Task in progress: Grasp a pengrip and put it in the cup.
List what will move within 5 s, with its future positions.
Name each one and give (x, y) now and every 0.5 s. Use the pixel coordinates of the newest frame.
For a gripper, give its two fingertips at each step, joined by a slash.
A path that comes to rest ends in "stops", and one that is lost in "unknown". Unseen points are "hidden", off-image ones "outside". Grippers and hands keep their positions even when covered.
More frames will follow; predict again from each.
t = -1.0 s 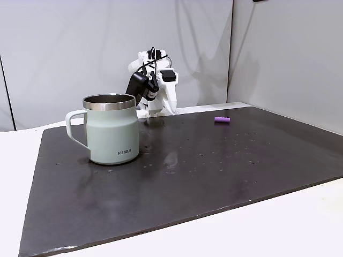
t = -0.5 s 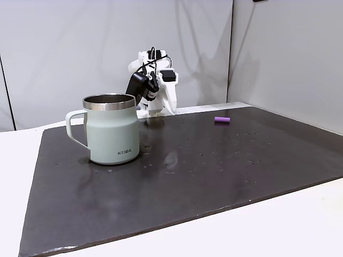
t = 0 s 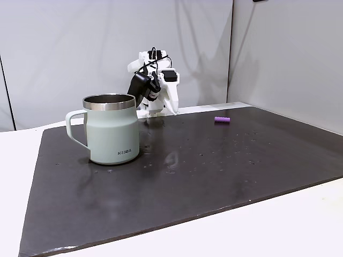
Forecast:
purple pen grip: (222, 119) (222, 119) (222, 119) (222, 119) (222, 119) (222, 119) (222, 119) (222, 119) (219, 118) (203, 108) (171, 86)
white robot gripper: (176, 115)/(177, 112) (186, 108)/(188, 106) (204, 109)/(208, 105) (214, 105)/(222, 101) (216, 108)/(225, 104) (218, 114)/(225, 110) (221, 117)/(226, 112) (221, 121)/(224, 117) (219, 122)/(220, 118) (201, 112)/(206, 107) (169, 90)/(176, 86)

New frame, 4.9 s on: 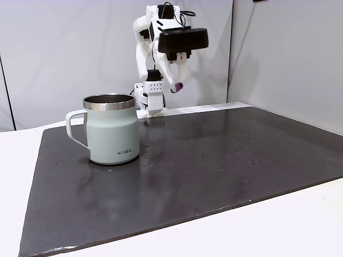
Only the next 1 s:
purple pen grip: (177, 88) (150, 79) (122, 71)
white robot gripper: (174, 92)/(181, 87) (146, 83)/(154, 80) (117, 75)/(127, 72)

